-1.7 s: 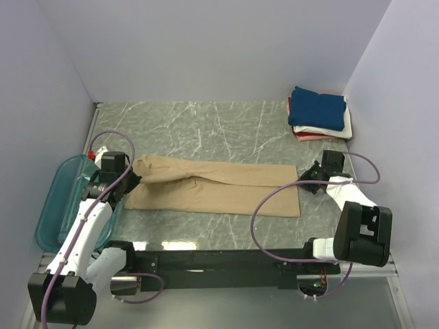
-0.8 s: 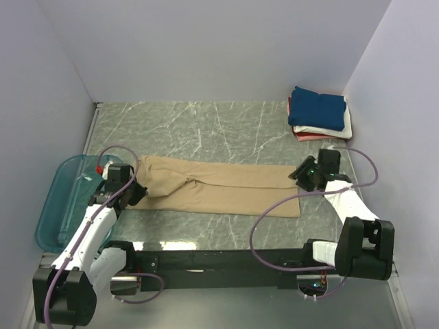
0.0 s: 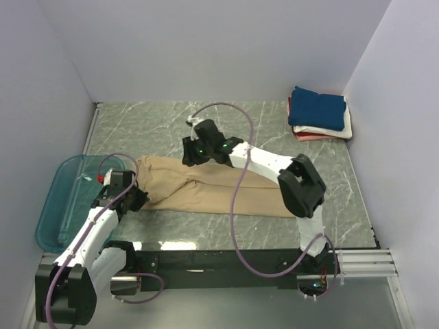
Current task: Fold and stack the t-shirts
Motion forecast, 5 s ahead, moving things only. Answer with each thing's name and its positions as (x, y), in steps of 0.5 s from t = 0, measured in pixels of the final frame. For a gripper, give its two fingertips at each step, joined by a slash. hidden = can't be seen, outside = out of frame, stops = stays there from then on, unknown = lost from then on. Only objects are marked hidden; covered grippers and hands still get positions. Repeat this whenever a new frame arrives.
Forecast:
robot's left gripper: (147, 198)/(147, 198) (146, 198)/(146, 198) (146, 200)/(146, 200) (146, 200)/(146, 200) (146, 200)/(146, 200) (142, 190)/(142, 190) (144, 190)/(144, 190) (140, 190)/(144, 186) (149, 182)/(153, 178) (176, 177)/(179, 174) (174, 183)/(177, 181)
robot's right gripper: (182, 163)/(190, 160) (167, 175)/(175, 171) (170, 176)/(177, 171) (172, 175)/(174, 174) (182, 179)/(182, 179) (187, 175)/(187, 175) (193, 183)/(193, 183) (195, 188)/(197, 188) (198, 184)/(203, 183) (219, 172)/(224, 172) (246, 176)/(251, 177)

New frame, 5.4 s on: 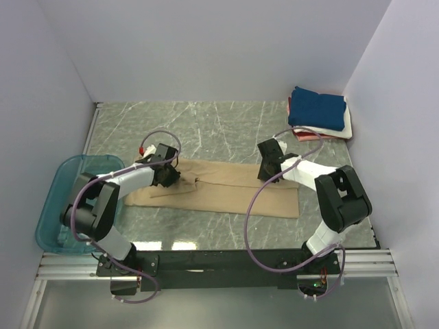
tan t-shirt: (213, 186) (214, 182) (215, 177) stops
robot's left gripper: (174, 181)/(177, 178) (181, 163)/(183, 162) (204, 135)/(206, 134) (208, 132)/(216, 127) (204, 123)/(213, 117) (200, 155)/(208, 149) (182, 189)/(189, 184) (184, 231)/(193, 227) (192, 242)/(201, 239) (198, 243)/(199, 243) (191, 244)/(191, 244)
robot's right gripper: (261, 178)/(266, 180) (247, 196)/(252, 197) (218, 209)/(222, 212) (214, 197)/(219, 200) (235, 205)/(240, 207) (243, 218)/(248, 221) (235, 235)/(241, 237) (252, 218)/(259, 220) (255, 231)/(262, 232) (253, 232)/(259, 233) (251, 237)/(258, 238)

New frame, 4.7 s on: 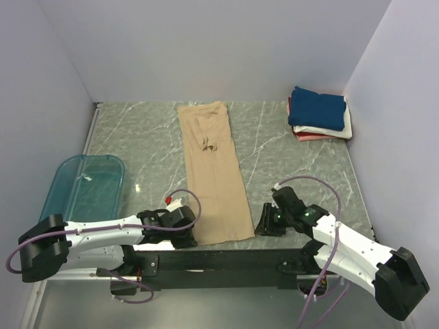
tan t-shirt: (215, 175) (213, 177) (212, 178) (211, 180) (211, 180) (209, 164) (209, 157) stops
robot's left gripper: (196, 243)/(196, 243) (190, 245)/(190, 245) (191, 246)/(191, 246) (191, 249)/(191, 249) (192, 241)/(192, 241) (186, 196)/(186, 196) (186, 176)/(186, 176) (189, 165)/(189, 165) (187, 162)/(187, 162) (186, 162)/(186, 162) (182, 157)/(192, 151)
robot's right gripper: (254, 232)/(260, 234) (249, 238)/(255, 239) (243, 239)/(250, 240) (246, 242)/(246, 242) (245, 240)/(245, 240) (236, 199)/(236, 199) (229, 174)/(229, 174) (230, 163)/(230, 163) (231, 159)/(231, 159) (231, 155)/(231, 155) (228, 148)/(237, 152)

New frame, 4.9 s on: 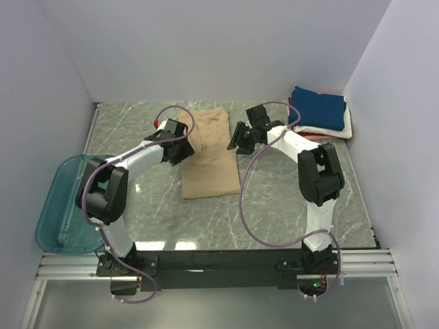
tan t-shirt: (208, 154) (208, 154) (208, 154) (209, 160) (212, 171) (209, 201) stops
robot's left gripper: (182, 160)/(192, 153) (201, 156)/(201, 156) (203, 155)/(203, 155) (203, 157)/(203, 157) (203, 181)/(203, 181) (197, 212)/(197, 212) (189, 205)/(189, 205) (184, 203)/(184, 203) (186, 176)/(188, 175) (200, 165)/(200, 165) (195, 171)/(195, 171)
robot's right gripper: (228, 148)/(237, 152) (213, 156)/(221, 157) (209, 155)/(216, 156) (211, 156)/(218, 157) (219, 175)/(226, 177) (216, 213)/(223, 214) (218, 212)/(226, 212) (226, 203)/(233, 204) (232, 169)/(239, 171) (228, 155)/(235, 158) (229, 152)/(230, 152)

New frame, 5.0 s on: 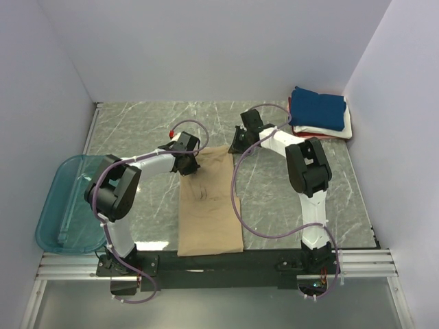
tan t-shirt: (209, 202) (209, 202) (209, 202) (209, 202) (209, 202) (209, 201) (209, 194) (209, 188) (209, 182) stops
robot's left gripper: (195, 171)/(195, 171) (194, 170)/(194, 170) (194, 165)/(194, 165) (195, 160)/(195, 160) (185, 191)/(185, 191) (181, 212)/(185, 210) (187, 211)/(190, 209) (190, 195)/(191, 194) (184, 187)/(186, 186) (188, 222)/(188, 222) (186, 222)/(186, 222)
robot's right gripper: (229, 151)/(230, 152) (233, 151)/(233, 151) (236, 143)/(240, 144) (226, 168)/(228, 169) (229, 175)/(231, 176) (232, 170)/(235, 172) (229, 190)/(232, 191) (228, 173)/(231, 174) (233, 164)/(238, 166) (237, 214)/(242, 215) (238, 206)/(242, 207)

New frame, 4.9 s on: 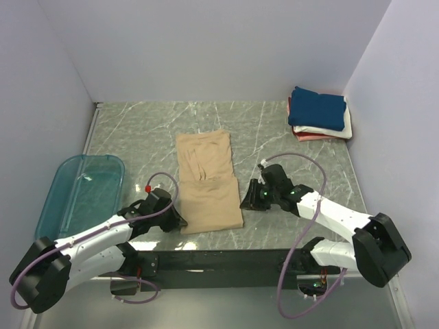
tan t-shirt: (209, 182) (209, 182) (209, 182) (209, 182) (209, 182) (209, 182) (210, 187) (211, 187) (210, 176) (211, 170) (209, 160)
robot's left gripper: (186, 222)/(186, 222) (184, 224)/(184, 224) (181, 224)/(182, 223) (178, 229)/(183, 226) (180, 232)/(185, 228) (186, 231)/(186, 231) (185, 233)/(185, 233) (186, 224)/(186, 224) (188, 194)/(188, 194) (183, 166)/(183, 166) (179, 146)/(179, 146)
robot's right gripper: (239, 207)/(244, 208) (233, 222)/(237, 222) (237, 223)/(242, 224) (239, 225)/(246, 226) (238, 226)/(244, 227) (239, 227)/(240, 227) (244, 229)/(244, 229) (248, 226)/(248, 226) (246, 190)/(246, 190) (241, 157)/(241, 157) (227, 127)/(227, 127)

